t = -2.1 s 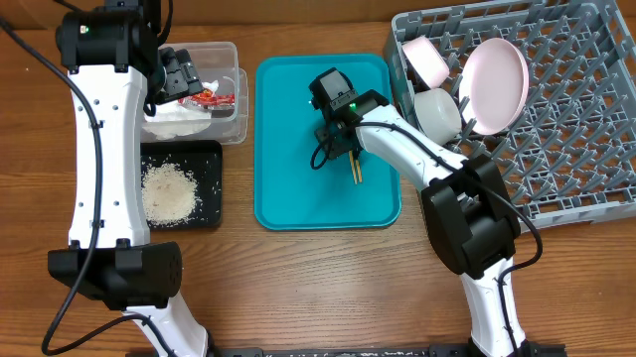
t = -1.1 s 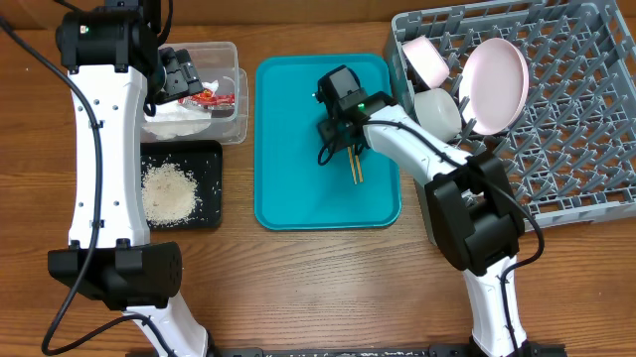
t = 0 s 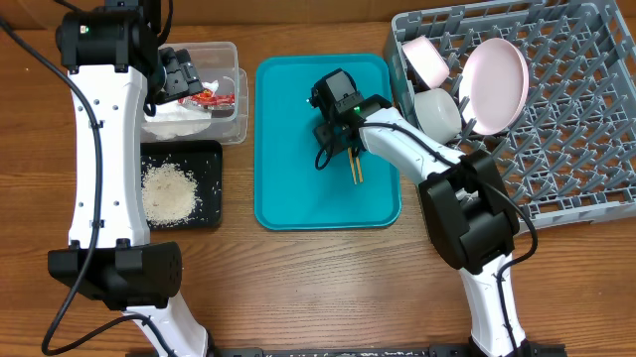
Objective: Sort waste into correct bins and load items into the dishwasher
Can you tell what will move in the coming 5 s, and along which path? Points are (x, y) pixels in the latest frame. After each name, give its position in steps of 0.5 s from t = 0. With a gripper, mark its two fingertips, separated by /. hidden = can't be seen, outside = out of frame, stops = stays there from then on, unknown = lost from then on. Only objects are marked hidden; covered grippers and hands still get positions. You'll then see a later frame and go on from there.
wooden chopstick: (347, 135) (337, 137) (340, 131) (396, 98) (473, 93) (499, 133) (491, 141) (482, 149) hidden hidden (479, 152)
wooden chopstick: (352, 133) (353, 133) (362, 129) (368, 127) stops
robot's right gripper: (326, 142)/(347, 127) (333, 142)/(344, 135) (348, 150)/(348, 150) (395, 73)/(396, 73) (478, 102)/(478, 102) (503, 140)/(504, 140) (483, 154)/(528, 137) (426, 118)/(462, 111) (344, 139)/(381, 111) (350, 127)/(391, 99) (355, 133)/(382, 113)

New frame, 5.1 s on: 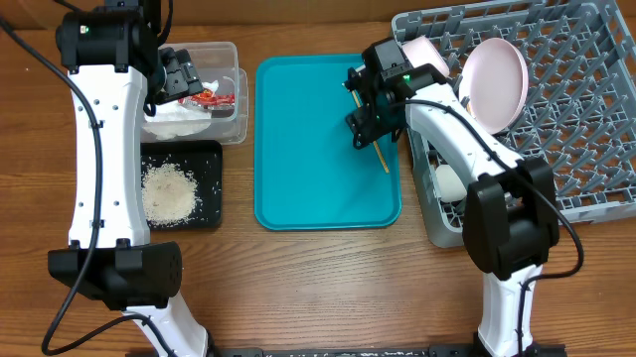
wooden chopstick: (368, 127) (365, 130) (361, 138) (418, 99) (470, 81) (491, 140) (483, 168) stops
robot's right gripper: (357, 135)/(383, 116) (362, 151)/(378, 137) (371, 155)/(372, 155) (377, 110)/(378, 110) (490, 110)/(490, 110) (496, 142)/(518, 139) (486, 100)/(533, 98) (497, 65)/(558, 56) (495, 57)/(557, 47) (497, 39)/(573, 22) (477, 155)/(538, 142)

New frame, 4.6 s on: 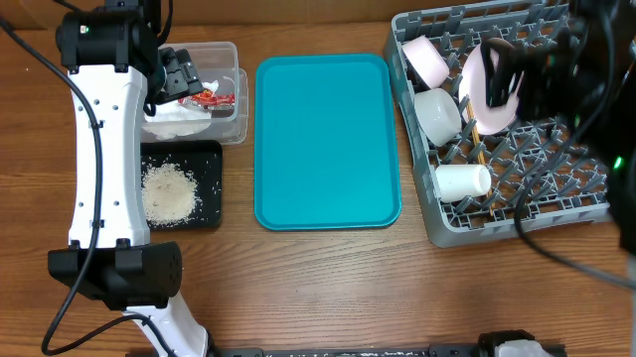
robot's left gripper: (127, 107)/(183, 88) (127, 107)/(183, 88) (127, 107)/(183, 88) (127, 107)/(183, 88) (127, 107)/(183, 88) (123, 104)/(180, 85) (109, 60)/(170, 36) (146, 164)/(203, 157) (163, 204)/(216, 198) (167, 212)/(220, 208) (167, 212)/(220, 208)
robot's right gripper: (495, 54)/(569, 38) (468, 172)/(525, 161) (463, 195)/(514, 189) (459, 203)/(509, 197) stops

